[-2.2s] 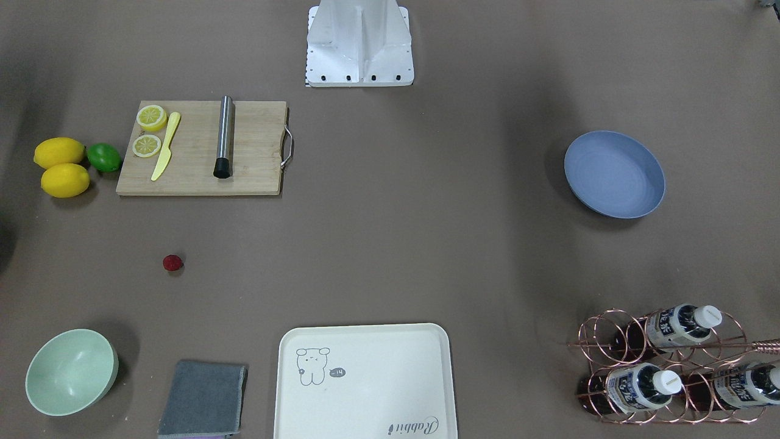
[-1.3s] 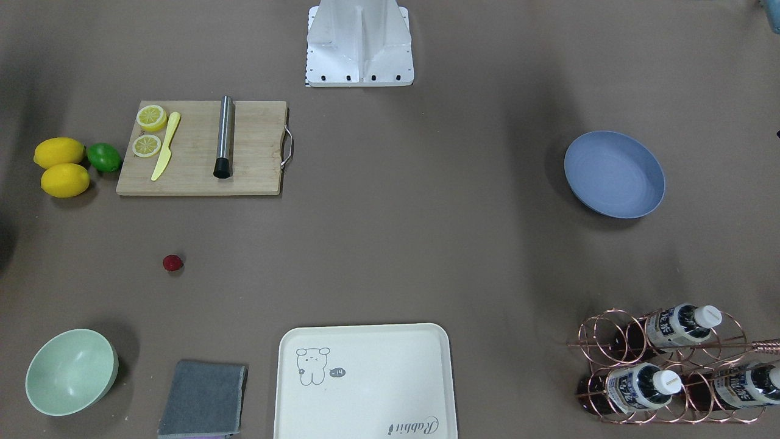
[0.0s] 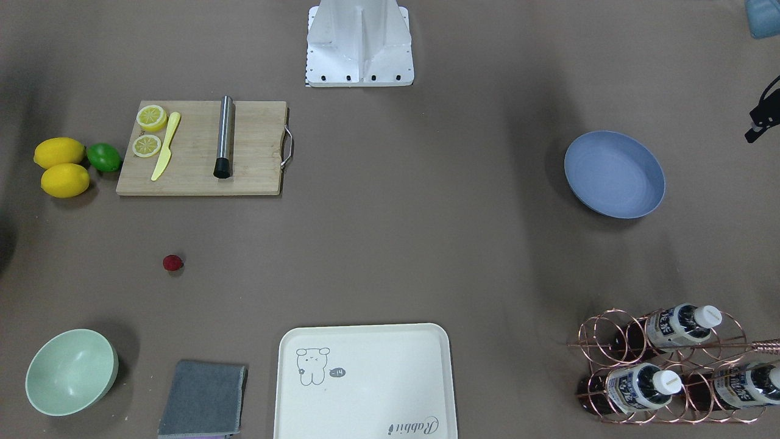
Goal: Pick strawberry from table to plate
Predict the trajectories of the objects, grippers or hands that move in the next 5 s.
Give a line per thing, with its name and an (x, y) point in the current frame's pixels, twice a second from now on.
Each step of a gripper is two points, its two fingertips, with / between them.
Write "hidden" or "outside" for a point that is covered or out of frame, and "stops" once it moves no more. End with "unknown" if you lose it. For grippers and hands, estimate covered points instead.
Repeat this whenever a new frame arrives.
blue plate: (614, 174) (614, 174) (614, 174) (614, 174) (604, 180) (562, 184) (498, 184) (434, 184) (396, 178) (361, 172) (361, 175)
red strawberry: (173, 262) (173, 262) (173, 262) (173, 262) (173, 262) (173, 262) (173, 262) (173, 262) (173, 262) (176, 261) (219, 249)
robot's left gripper: outside/(750, 140) (739, 161)/(697, 157) (698, 181)/(664, 178) (675, 187)/(646, 184) (650, 189)/(647, 189) (620, 184)/(618, 184) (554, 174)/(552, 174) (457, 170)/(455, 170) (413, 159)/(411, 159) (410, 160)/(408, 160) (424, 159)/(398, 160)
robot's right gripper: outside outside outside outside outside outside (68, 230)/(12, 238) (163, 246)/(117, 255) (188, 254)/(148, 262) (184, 257)/(165, 261) (200, 261)/(184, 265)

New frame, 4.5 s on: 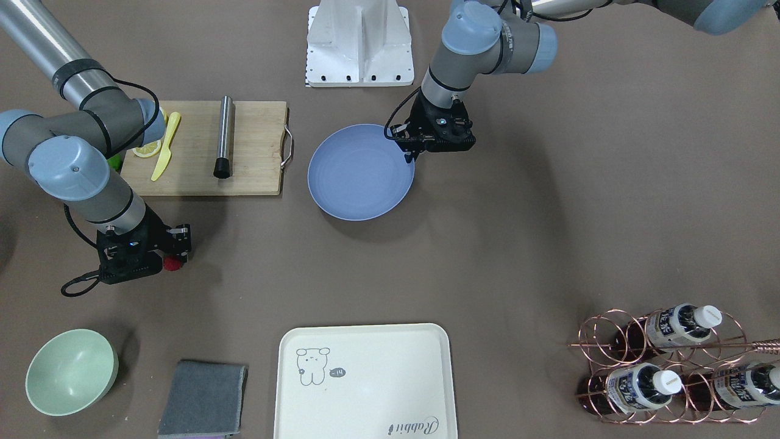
red strawberry: (173, 262) (216, 250) (259, 238) (305, 208) (351, 172) stops
robot's left gripper: (410, 160)/(408, 160) (422, 159)/(399, 160) (464, 178)/(424, 181) (538, 205)/(495, 206) (558, 208)/(516, 210) (561, 199)/(519, 201) (622, 191)/(579, 187) (723, 170)/(678, 163) outside/(742, 151) outside/(769, 146) outside/(773, 143)
robot's right gripper: (184, 257)/(164, 261) (198, 260)/(182, 265) (274, 234)/(259, 238) (352, 180)/(338, 183) (367, 166)/(353, 169) (367, 163)/(332, 168) (252, 177)/(201, 183) (27, 192)/outside outside outside outside

